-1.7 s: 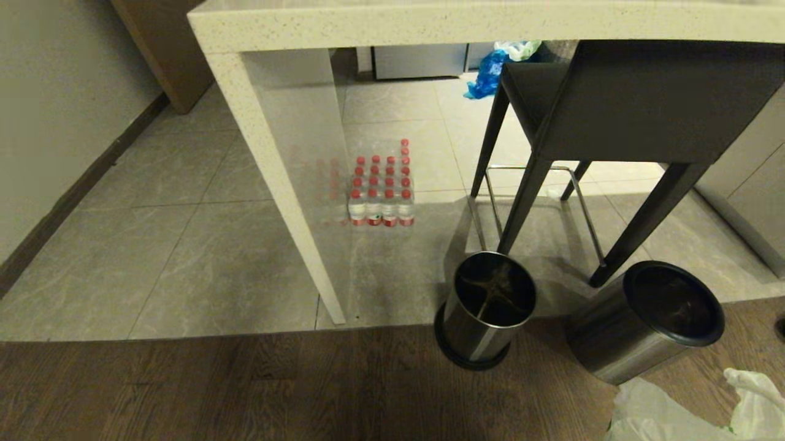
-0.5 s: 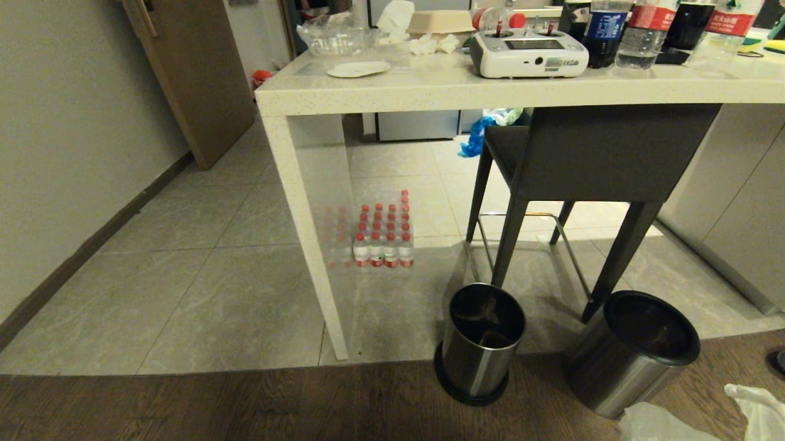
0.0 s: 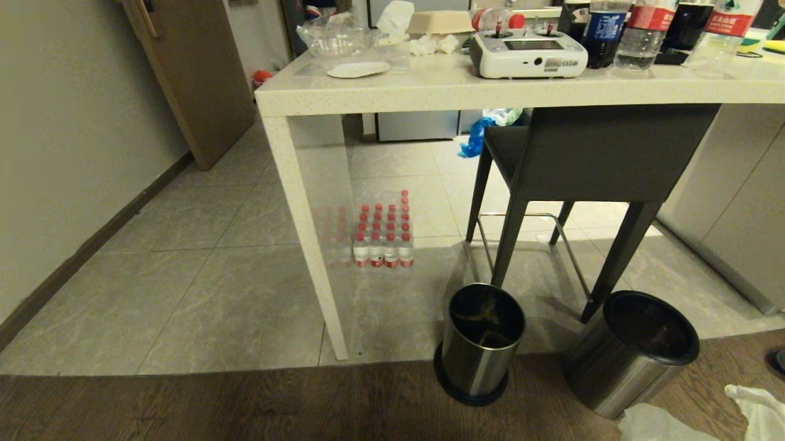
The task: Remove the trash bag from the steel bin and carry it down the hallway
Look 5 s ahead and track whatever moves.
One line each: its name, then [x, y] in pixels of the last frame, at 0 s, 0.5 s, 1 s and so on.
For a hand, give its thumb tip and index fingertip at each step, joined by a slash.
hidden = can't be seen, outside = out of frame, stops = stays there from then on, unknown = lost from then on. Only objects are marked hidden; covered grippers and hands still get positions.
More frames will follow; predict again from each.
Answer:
human hand on the left: outside [303, 12]/[300, 16] [302, 15]/[299, 18] [294, 23]/[294, 28] [293, 21]/[293, 26] outside outside [329, 39]/[326, 46] [343, 47]/[339, 53] [366, 47]/[361, 54] [381, 45]/[378, 51]
human hand on the right: outside outside outside outside [375, 33]/[378, 40] [392, 32]/[394, 40] [416, 30]/[417, 39] [431, 28]/[432, 37] [427, 27]/[430, 35] [401, 24]/[403, 31] outside

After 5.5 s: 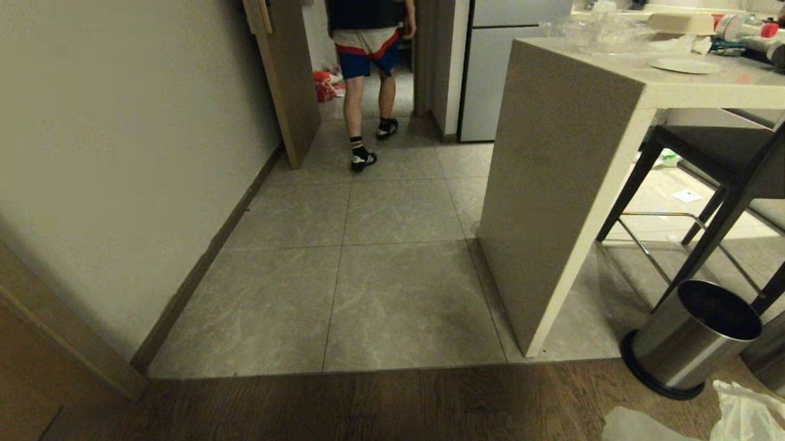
white plastic trash bag: [694, 423] [705, 423] [704, 423] [703, 424] [701, 425] [696, 428] [682, 429] [692, 430] [711, 434] [709, 432] [704, 430]
human hand on the right: [406, 33]/[408, 39] outside [404, 17]/[406, 21] outside outside outside outside outside outside outside outside

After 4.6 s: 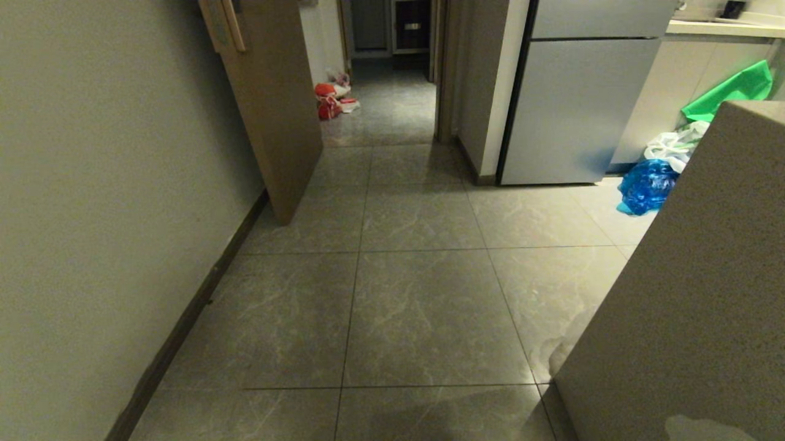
white plastic trash bag: [709, 431] [702, 429] [695, 428] [695, 428] [694, 428] [687, 428] [681, 428] stops

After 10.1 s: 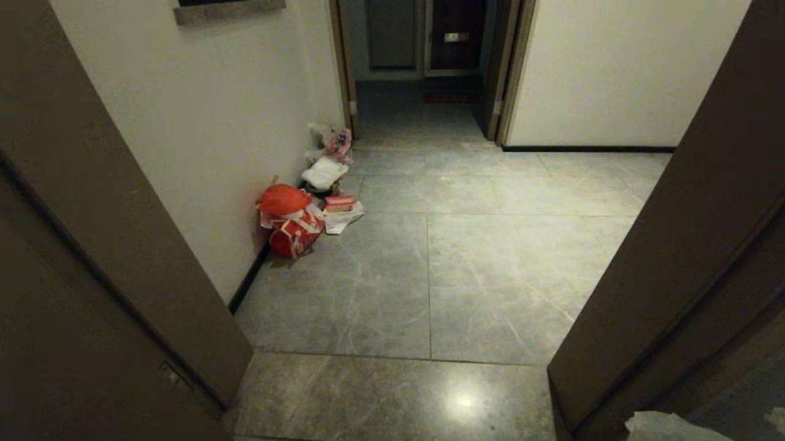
white plastic trash bag: [677, 428] [678, 428] [688, 429] [698, 431] [695, 430] [683, 429] [661, 426] [651, 426] [654, 428] [658, 428] [665, 428]

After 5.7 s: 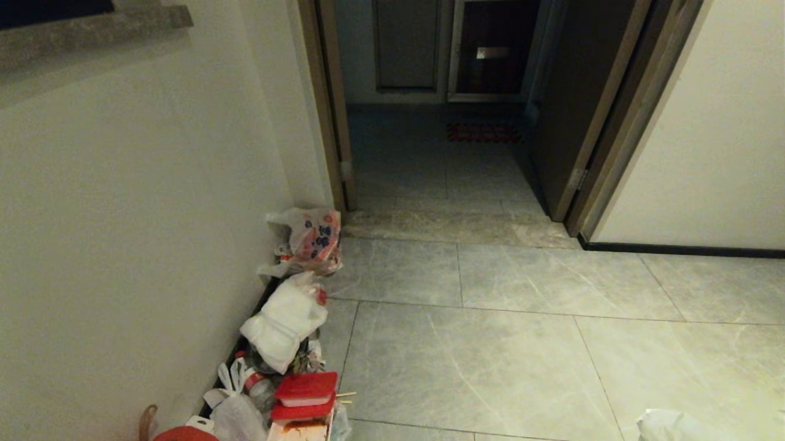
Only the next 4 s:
white plastic trash bag: [675, 428] [667, 428] [660, 429] [661, 428] [662, 428] [669, 428] [679, 428] [643, 423] [661, 426]

